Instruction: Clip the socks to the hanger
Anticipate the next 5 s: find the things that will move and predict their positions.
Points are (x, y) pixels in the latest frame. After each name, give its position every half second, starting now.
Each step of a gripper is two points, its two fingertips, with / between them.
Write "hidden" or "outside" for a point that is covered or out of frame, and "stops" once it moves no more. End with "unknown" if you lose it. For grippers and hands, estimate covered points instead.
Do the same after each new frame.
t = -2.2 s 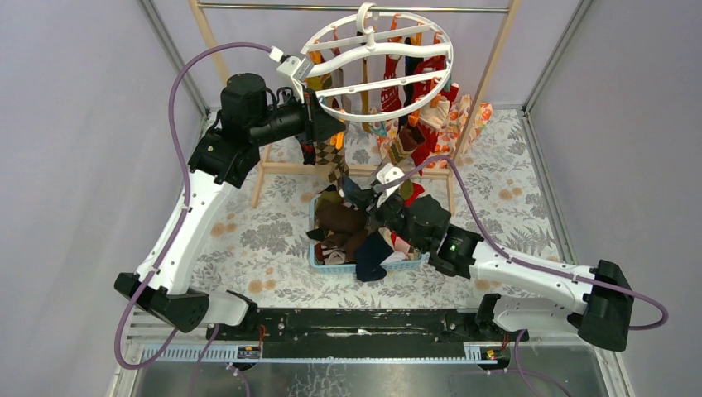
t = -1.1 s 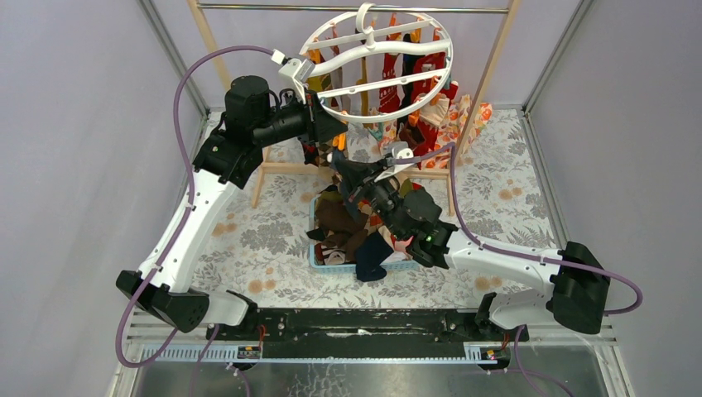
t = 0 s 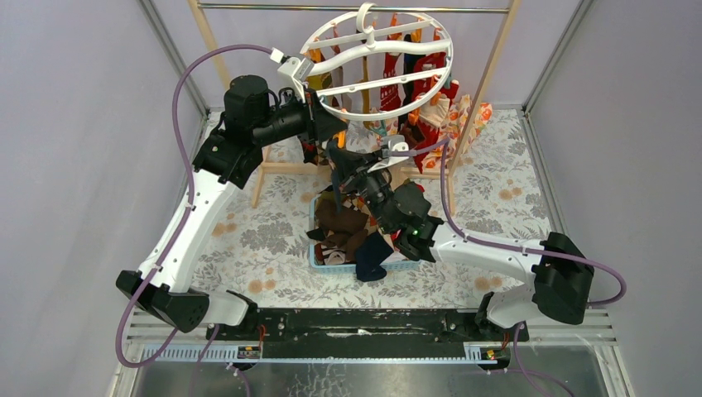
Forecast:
white round clip hanger: (377, 65) (376, 64) (372, 65) (371, 65) stops
slate blue sock: (336, 175) (337, 169) (346, 154) (348, 157) (344, 160) (344, 159) (344, 160) (334, 160) (316, 150) (327, 153) (315, 146)
robot's left gripper: (344, 124)/(347, 125) (340, 123)/(350, 127) (338, 125)/(348, 129) (335, 124)/(346, 129) (333, 124)/(345, 129) (329, 125)/(341, 131) (323, 122)/(344, 130) (324, 121)/(345, 126) (291, 124)/(318, 131) (319, 118)/(342, 124) (327, 114)/(346, 118)
robot's right gripper: (333, 147)/(333, 147) (334, 141)/(336, 141) (328, 149)/(357, 143) (363, 158)/(388, 149) (360, 129)/(376, 119) (362, 128)/(365, 123) (350, 133)/(353, 130) (326, 126)/(330, 123) stops

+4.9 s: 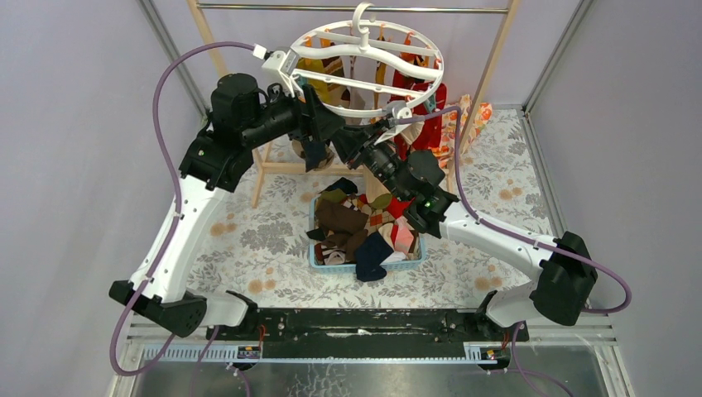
brown sock: (350, 243) (350, 243) (350, 243) (350, 243) (350, 243) (346, 245) (342, 247) (338, 244) stops
robot's left gripper: (325, 115)/(345, 119) (335, 115)/(346, 117) (339, 109)/(340, 109) stops
robot's right gripper: (326, 129)/(331, 126) (327, 126)/(332, 124) (319, 150)/(345, 143) (335, 225)/(354, 226) (372, 217)/(401, 213) (395, 225)/(410, 228) (376, 241)/(382, 242) (368, 221)/(368, 221) (362, 208)/(388, 212) (384, 209)/(404, 219) (383, 220)/(394, 233)

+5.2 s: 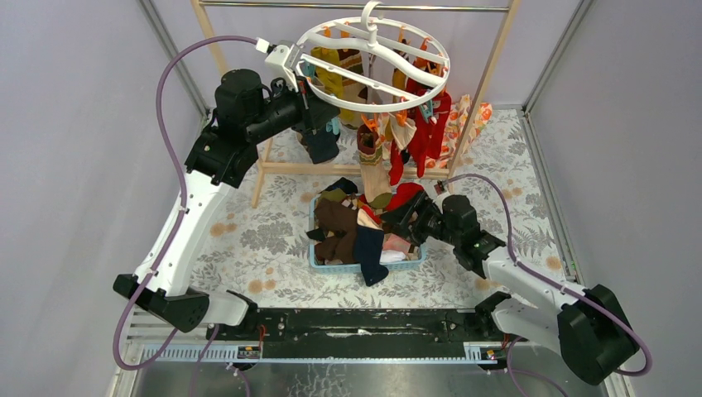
navy sock with red and cream cuff: (370, 246) (370, 246) (370, 246) (370, 246) (370, 246) (366, 245) (362, 245) (361, 246) (361, 247) (360, 247) (356, 233)
robot's right gripper: (381, 216)/(391, 229) (375, 217)/(381, 228) (373, 216)/(373, 216) (374, 212)/(374, 212) (369, 222)/(384, 231) (362, 217)/(370, 225) (360, 216)/(366, 222) (361, 216)/(364, 220) (361, 213)/(362, 215) (353, 218)/(354, 218) (358, 198)/(358, 198)

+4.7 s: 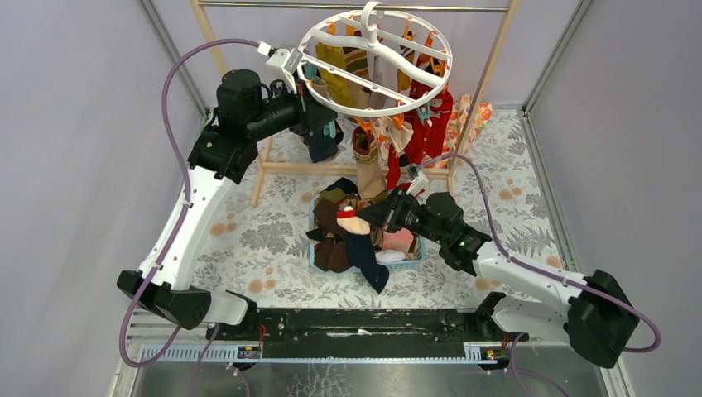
white round clip hanger: (374, 61) (375, 63) (378, 66) (381, 67) (383, 68) (385, 69) (386, 70) (385, 69) (383, 67) stops
slate blue sock: (321, 139) (324, 142) (326, 146) (325, 147) (323, 148) (323, 149) (323, 150) (325, 151) (329, 154) (331, 153) (335, 156)
navy sock with red and cream cuff: (361, 247) (353, 224) (346, 202) (345, 195) (344, 188) (344, 183) (345, 180) (345, 177) (344, 173) (344, 169) (351, 165)
brown sock: (332, 254) (335, 257) (337, 270) stops
robot's left gripper: (333, 112)/(334, 112) (340, 115)/(341, 115) (344, 119)/(344, 119) (345, 121)/(346, 121) (347, 123)/(347, 124) (347, 125)/(348, 125) (348, 126)/(348, 126) (347, 126)/(348, 126) (345, 123)/(349, 127) (340, 125)/(349, 133) (336, 120)/(344, 126)
robot's right gripper: (357, 213)/(357, 213) (353, 190)/(353, 190) (351, 167)/(351, 167) (353, 155)/(353, 155) (353, 152)/(353, 152) (354, 149)/(354, 149) (356, 145)/(356, 145) (355, 143)/(355, 143) (352, 140)/(352, 140) (349, 138)/(349, 137) (366, 149)/(373, 147)

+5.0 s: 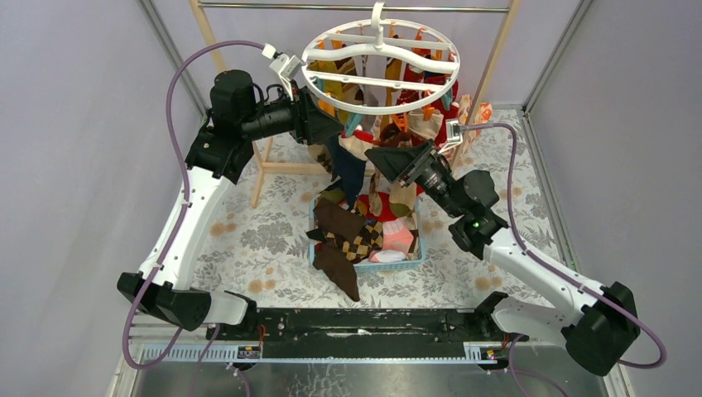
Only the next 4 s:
slate blue sock: (336, 156) (340, 157) (345, 157) (348, 158) (349, 158) (350, 157) (348, 157) (343, 155) (340, 152)
navy sock with red and cream cuff: (351, 165) (361, 162) (376, 159) (387, 157) (387, 154) (388, 154) (386, 155) (382, 156) (378, 157)
robot's left gripper: (336, 120)/(344, 125) (336, 121)/(344, 127) (335, 123)/(343, 129) (322, 135)/(335, 146) (235, 145)/(261, 151) (227, 202)/(253, 200) (247, 192)/(272, 191) (254, 199)/(280, 199) (251, 185)/(279, 184)
robot's right gripper: (367, 150)/(374, 149) (379, 171)/(392, 172) (386, 213)/(402, 212) (407, 247)/(434, 248) (424, 216)/(457, 220) (474, 199)/(504, 213) (492, 207)/(518, 226) (468, 197)/(498, 206) (465, 190)/(495, 196)

